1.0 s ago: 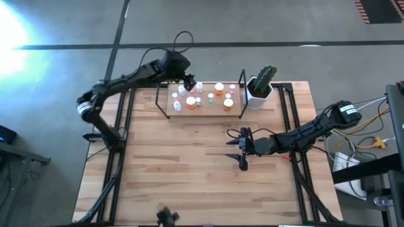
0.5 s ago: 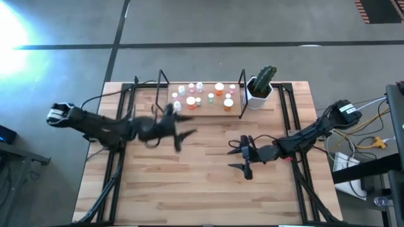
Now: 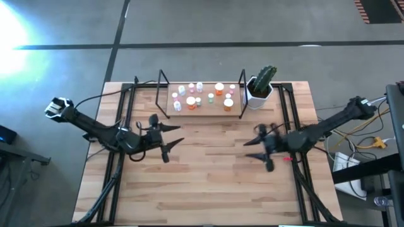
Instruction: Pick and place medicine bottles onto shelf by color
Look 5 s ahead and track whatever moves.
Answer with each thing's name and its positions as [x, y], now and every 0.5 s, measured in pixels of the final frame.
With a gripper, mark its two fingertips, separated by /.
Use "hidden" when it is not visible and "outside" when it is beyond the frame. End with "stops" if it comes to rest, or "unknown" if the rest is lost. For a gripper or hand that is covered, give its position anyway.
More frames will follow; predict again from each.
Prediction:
robot's left gripper: [181, 127]/[185, 137] [161, 116]/[164, 125] [154, 120]/[156, 128] [156, 123]/[158, 130] [160, 129]/[160, 129] [161, 128]/[161, 128] [161, 128]/[161, 128] [162, 129]/[162, 129] stops
robot's right gripper: [244, 155]/[243, 146] [265, 141]/[263, 135] [262, 141]/[262, 139] [257, 133]/[257, 133] [256, 137]/[256, 137] [256, 138]/[256, 138] [253, 126]/[253, 126] stops

